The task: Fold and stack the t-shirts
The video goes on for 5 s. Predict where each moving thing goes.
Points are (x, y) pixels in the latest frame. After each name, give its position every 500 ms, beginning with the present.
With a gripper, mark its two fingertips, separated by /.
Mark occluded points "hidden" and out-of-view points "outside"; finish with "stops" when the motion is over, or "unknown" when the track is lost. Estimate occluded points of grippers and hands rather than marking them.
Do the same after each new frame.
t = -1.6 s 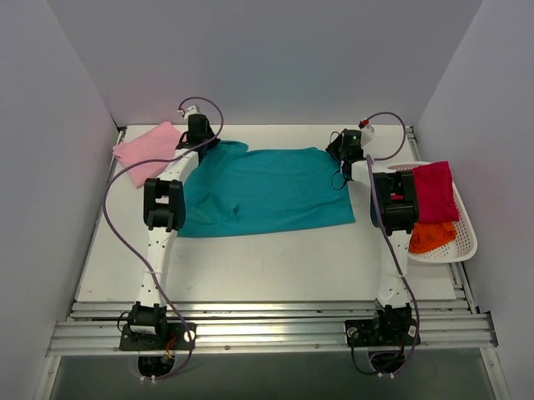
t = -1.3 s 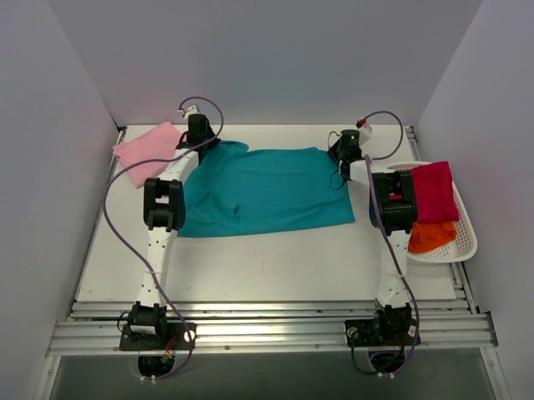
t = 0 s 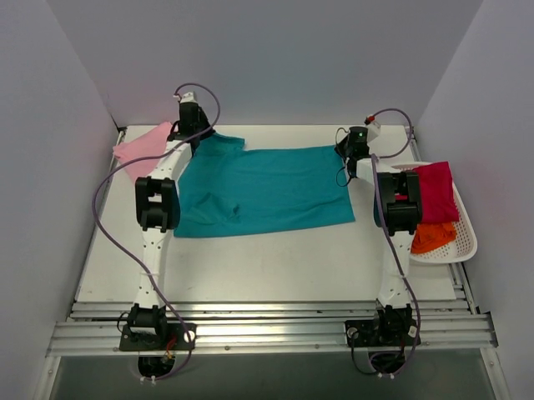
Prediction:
teal t-shirt: (259, 188) (260, 190) (260, 194) (260, 199) (260, 204) (259, 205) (259, 203) (261, 196) (266, 187) (262, 193) (255, 198)
robot's left gripper: (212, 127)/(212, 127) (205, 124)/(205, 124) (198, 154)/(198, 154) (194, 169)/(194, 169) (179, 217)/(201, 205) (173, 213)/(194, 198) (184, 224)/(205, 209) (194, 207)/(194, 206) (213, 161)/(213, 161) (232, 148)/(232, 148) (234, 147)/(250, 141)
robot's right gripper: (337, 143)/(337, 143) (341, 139)/(341, 139) (344, 154)/(344, 154) (340, 166)/(340, 166) (339, 185)/(355, 200) (344, 169)/(361, 186) (336, 182)/(345, 190) (335, 184)/(335, 184) (332, 208)/(332, 208) (291, 238)/(291, 238) (225, 243)/(250, 247)

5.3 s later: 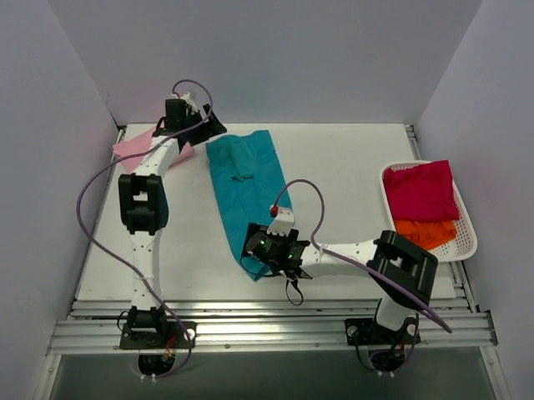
teal t-shirt: (251, 201) (251, 201) (251, 203) (251, 203) (251, 202) (252, 203) (248, 208) stops
robot's left gripper: (209, 138)/(227, 130) (173, 126)/(198, 117) (218, 234)/(243, 229) (232, 269)/(257, 266) (230, 276)/(253, 269) (259, 269)/(259, 269) (225, 269)/(235, 267) (217, 278)/(241, 272) stops
robot's right gripper: (247, 246)/(274, 250) (253, 253)/(282, 255) (289, 225)/(316, 234) (282, 236)/(307, 243) (286, 227)/(311, 236) (295, 225)/(320, 235) (285, 248)/(309, 255) (263, 275)/(288, 280) (276, 258)/(299, 266) (269, 258)/(286, 262) (276, 265)/(276, 265)

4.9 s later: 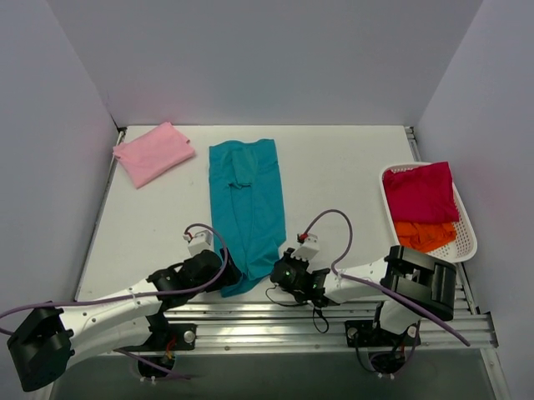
teal t-shirt: (247, 211) (249, 217) (252, 223) (252, 223) (252, 223) (251, 222) (248, 214) (247, 202) stops
robot's left gripper: (216, 279)/(240, 273) (210, 282)/(235, 276) (211, 290)/(237, 285) (223, 294)/(238, 291) (230, 292)/(230, 292) (223, 288)/(223, 288) (218, 263)/(218, 263) (214, 243)/(214, 243) (216, 222)/(216, 222) (201, 197)/(222, 185) (187, 203)/(209, 190)
robot's right gripper: (276, 264)/(276, 264) (283, 282)/(283, 282) (289, 289)/(289, 289) (289, 289)/(289, 289) (291, 288)/(291, 288) (289, 287)/(289, 287) (287, 263)/(287, 263) (287, 233)/(287, 233) (282, 212)/(282, 212) (278, 182)/(301, 189) (282, 193)/(308, 201)

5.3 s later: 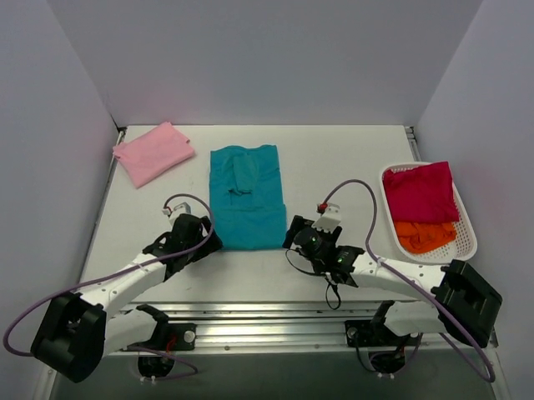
teal t-shirt: (247, 198) (247, 198) (247, 198) (247, 199) (249, 204) (249, 199) (249, 187) (249, 174) (247, 158) stops
robot's left gripper: (198, 252)/(221, 241) (203, 251)/(224, 238) (208, 246)/(228, 232) (217, 242)/(221, 240) (218, 243)/(218, 243) (216, 230)/(216, 230) (223, 190)/(223, 190) (222, 168)/(222, 167) (210, 143)/(226, 131) (201, 138)/(218, 127) (210, 155)/(226, 145)
robot's right gripper: (288, 233)/(311, 239) (275, 241)/(297, 247) (277, 244)/(280, 244) (277, 243)/(277, 243) (282, 245)/(282, 245) (281, 229)/(281, 229) (283, 195)/(283, 195) (278, 169)/(278, 169) (281, 142)/(303, 151) (284, 148)/(307, 159) (297, 160)/(319, 172)

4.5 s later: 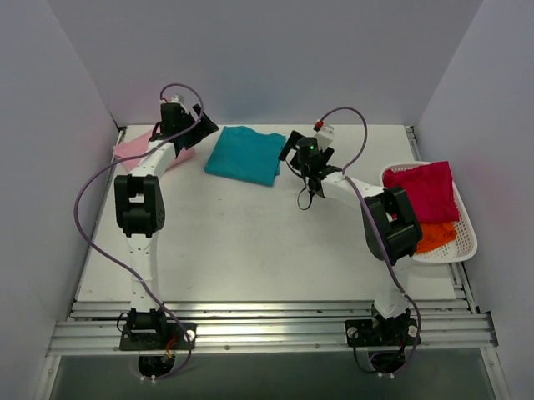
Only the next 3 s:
teal t-shirt: (246, 155) (246, 155) (260, 155) (223, 150) (178, 144) (156, 144) (158, 149)
robot's left gripper: (201, 139)/(218, 128) (212, 154)/(228, 144) (238, 153)/(238, 153) (213, 134)/(214, 134) (156, 127)/(156, 127) (115, 151)/(131, 135) (132, 172)/(155, 157)
robot's right gripper: (285, 150)/(307, 160) (297, 160)/(320, 171) (307, 161)/(329, 174) (310, 159)/(331, 172) (297, 171)/(317, 182) (281, 170)/(302, 179) (280, 170)/(303, 178)

